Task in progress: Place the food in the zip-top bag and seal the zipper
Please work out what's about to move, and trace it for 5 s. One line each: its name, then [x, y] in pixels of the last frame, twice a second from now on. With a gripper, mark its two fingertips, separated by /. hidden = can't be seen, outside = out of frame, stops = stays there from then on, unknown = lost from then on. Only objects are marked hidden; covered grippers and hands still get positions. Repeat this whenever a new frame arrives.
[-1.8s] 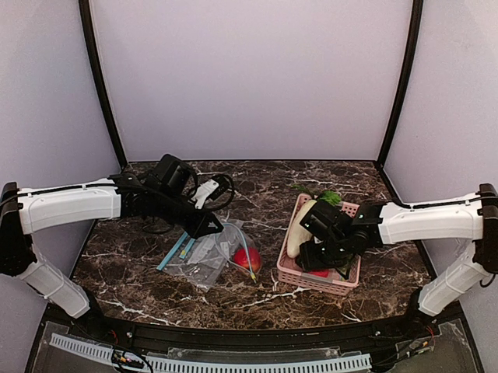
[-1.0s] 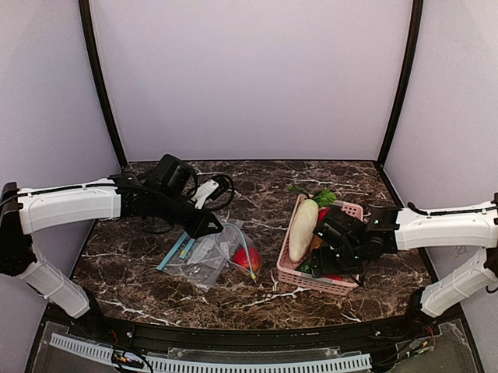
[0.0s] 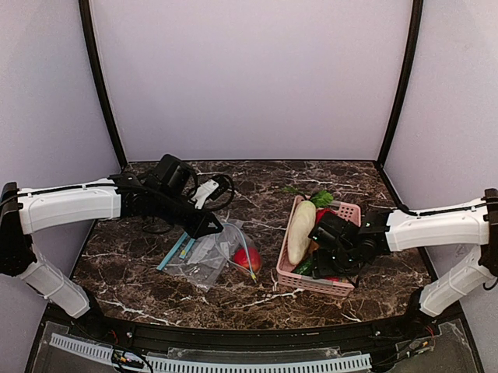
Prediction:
small clear zip-top bag: [237, 249] [237, 249] [238, 250] [239, 250] [240, 250] [239, 250] [238, 248] [237, 243] [237, 240] [235, 238] [231, 236]
red apple: [331, 273] [329, 268] [317, 259] [297, 247] [262, 245] [234, 244] [230, 238] [234, 236] [236, 235] [232, 235] [227, 235]
red-yellow mango: [247, 259] [247, 259] [247, 259] [248, 260] [248, 260] [248, 260] [247, 259] hidden [237, 245] hidden hidden
right gripper: [317, 278]/[321, 267] [323, 271]/[326, 260] [312, 260]/[316, 250] [290, 245]/[296, 238] [254, 244]/[260, 237] [224, 243]/[231, 236] [219, 239]/[228, 232] [224, 234]/[231, 228] [225, 232]/[232, 226] [222, 234]/[230, 227] [220, 238]/[230, 230]

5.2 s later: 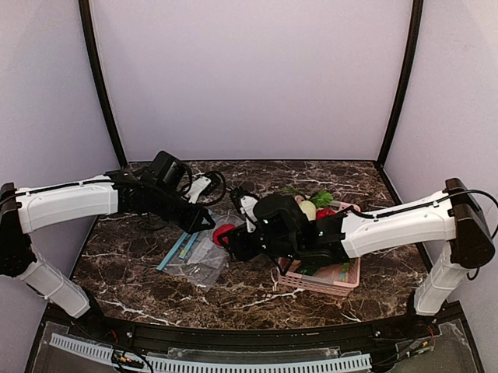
small clear zip-top bag: [230, 235] [231, 235] [230, 235] [228, 234] [223, 231] [217, 229] [216, 228] [213, 227] [209, 225] [208, 224] [205, 223]
flat zip-top bags with blue strips: [198, 256] [198, 256] [197, 255] [195, 253] [187, 250] [178, 248] stops
red apple: [225, 235] [224, 237] [222, 237] [221, 235] [220, 233] [218, 231] [218, 231] [215, 230] [212, 227] stops
red-yellow mango: hidden hidden hidden hidden hidden [209, 230] [208, 230] [207, 229] [204, 225] [202, 225] [199, 225]
left gripper: [214, 227]/[216, 224] [215, 227]/[216, 224] [215, 229]/[217, 226] [216, 230]/[217, 227] [215, 229]/[217, 226] [215, 228]/[216, 225] [215, 227]/[217, 224] [213, 225]/[215, 222] [208, 221]/[210, 218] stops
right gripper: [219, 239]/[230, 232] [227, 241]/[235, 233] [226, 239]/[232, 231] [220, 236]/[226, 230] [220, 235]/[226, 229] [219, 235]/[225, 228] [219, 238]/[225, 232] [227, 247]/[232, 241] [221, 244]/[226, 239] [217, 243]/[222, 237] [214, 240]/[219, 235]

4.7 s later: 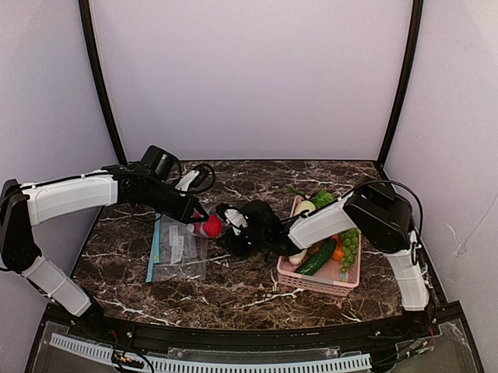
small clear zip-top bag: [207, 224] [203, 223] [199, 223] [206, 215] [213, 227] [219, 239] [223, 247] stops
red apple: [210, 226] [209, 225] [208, 224] [205, 219] [211, 224] [216, 234] [218, 243] [217, 246] stops
red-yellow mango: [202, 225] [197, 225] [192, 225] [207, 218] [220, 237] [228, 254] [232, 264] stops
left gripper: [207, 220]/[209, 217] [206, 219]/[208, 216] [205, 218]/[207, 215] [199, 211]/[200, 208] [200, 211]/[201, 207] [204, 222]/[207, 218] [208, 233]/[212, 229] [209, 234]/[213, 229] [208, 234]/[212, 229] [207, 233]/[210, 229] [207, 230]/[209, 227]
right gripper: [216, 242]/[220, 236] [213, 238]/[218, 233] [212, 235]/[217, 230] [219, 228]/[222, 224] [231, 247]/[233, 243] [235, 257]/[237, 254] [235, 261]/[238, 258] stops

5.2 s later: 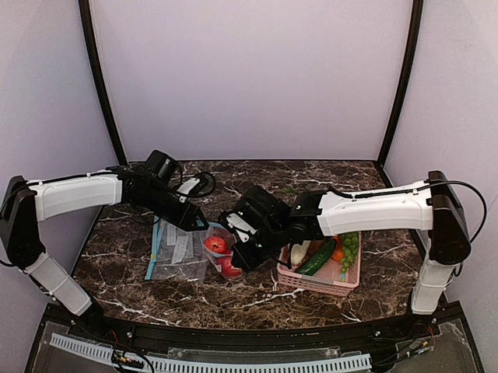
green cucumber: [316, 258] [316, 258] [316, 258] [316, 258] [316, 258] [314, 258] [321, 249] [331, 235] [321, 232] [276, 229] [321, 222]
right gripper: [232, 263]/[234, 260] [238, 269]/[229, 263] [277, 268]/[265, 259] [316, 263]/[310, 254] [323, 260]/[318, 252] [320, 259]/[314, 250] [324, 246]/[322, 238] [331, 226]/[336, 220] [316, 223]/[322, 217] [269, 222]/[275, 216] [320, 218]/[319, 209]

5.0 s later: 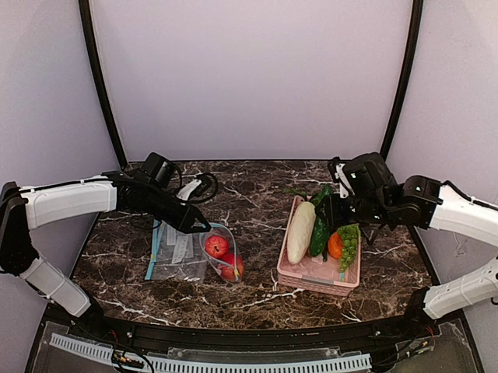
green cucumber: [321, 221] [324, 255] [324, 256] [325, 256] [325, 256] [322, 255] [321, 255] [326, 253] [333, 252] [341, 247] [344, 222]
right gripper: [321, 218]/[319, 209] [326, 252]/[317, 246] [324, 244]/[312, 237] [331, 234]/[322, 230] [334, 236]/[325, 235] [332, 238]/[321, 236] [332, 237]/[321, 235] [340, 232]/[329, 229] [351, 229]/[341, 226] [360, 225]/[350, 222] [366, 205]/[355, 199]

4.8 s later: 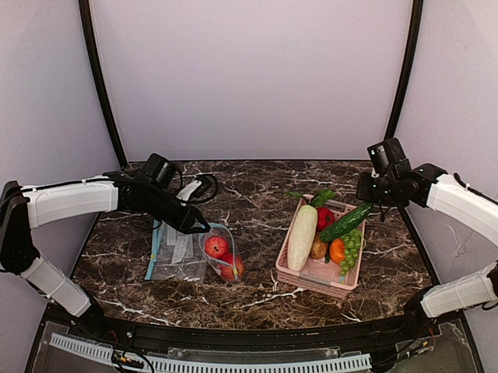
white radish with green leaves: [302, 237] [298, 237] [294, 238] stops
green cucumber: [346, 222] [339, 221] [333, 221] [330, 223] stops
red tomato: [324, 219] [320, 218] [315, 217] stops
bunch of green grapes: [351, 249] [347, 248] [342, 248] [341, 248] [340, 247] [339, 247] [333, 250] [317, 261] [306, 268] stops
right gripper: [368, 204]/[358, 199] [361, 206]/[350, 200] [358, 210]/[347, 203] [345, 214]/[335, 205] [338, 222]/[330, 213] [342, 235]/[335, 227] [341, 245]/[334, 237] [331, 250]/[321, 240] [333, 246]/[323, 237] [343, 235]/[336, 230] [336, 239]/[330, 234]

